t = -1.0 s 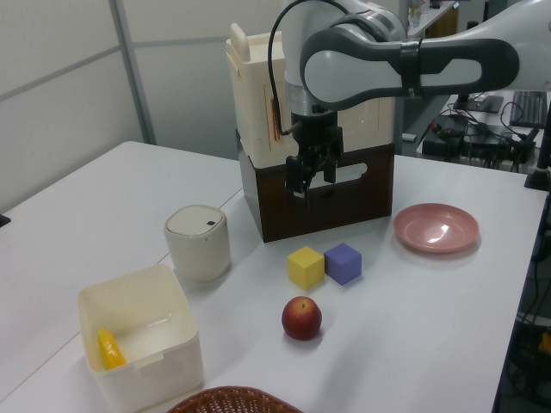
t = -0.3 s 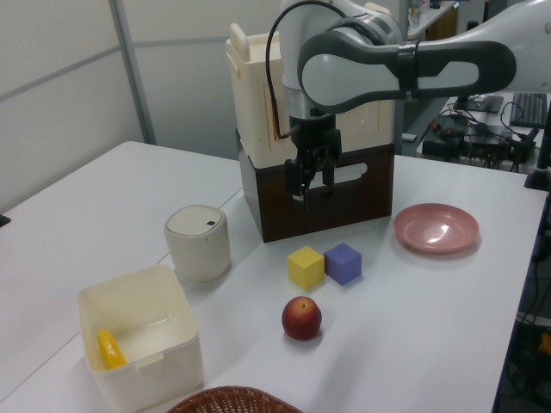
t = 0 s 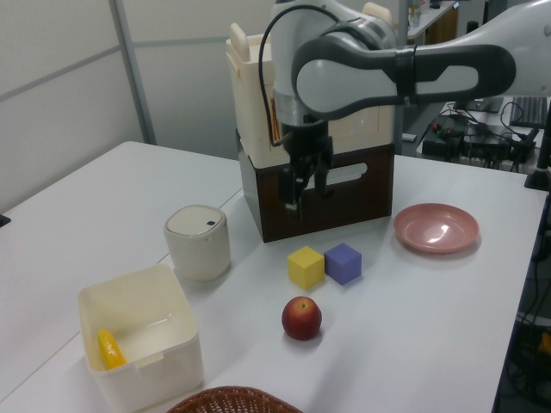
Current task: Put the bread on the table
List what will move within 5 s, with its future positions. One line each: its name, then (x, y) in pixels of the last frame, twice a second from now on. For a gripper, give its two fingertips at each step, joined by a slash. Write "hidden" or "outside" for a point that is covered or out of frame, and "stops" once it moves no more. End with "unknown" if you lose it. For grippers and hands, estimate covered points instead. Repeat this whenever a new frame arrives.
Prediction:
striped bread roll: hidden hidden hidden hidden hidden hidden hidden (238, 410) (243, 377) (268, 327) (254, 347)
gripper: (321, 192)/(297, 217) (283, 245)/(262, 277) (238, 321)/(216, 363) (226, 389)/outside (231, 407)/outside outside outside (225, 411)/outside (229, 372)/(223, 390) (259, 293)/(253, 307) (286, 247)/(268, 278)

